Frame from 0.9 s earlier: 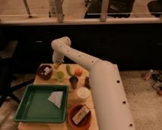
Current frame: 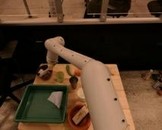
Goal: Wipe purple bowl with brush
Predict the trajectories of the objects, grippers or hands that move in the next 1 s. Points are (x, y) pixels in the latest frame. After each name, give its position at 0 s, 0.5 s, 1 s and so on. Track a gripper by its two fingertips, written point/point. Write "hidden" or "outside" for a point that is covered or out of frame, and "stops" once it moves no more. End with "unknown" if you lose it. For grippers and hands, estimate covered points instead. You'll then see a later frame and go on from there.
white dish brush: (47, 70) (48, 71) (54, 69)
robot's right gripper: (49, 69)/(49, 68) (50, 71)/(50, 70) (56, 69)/(56, 69)

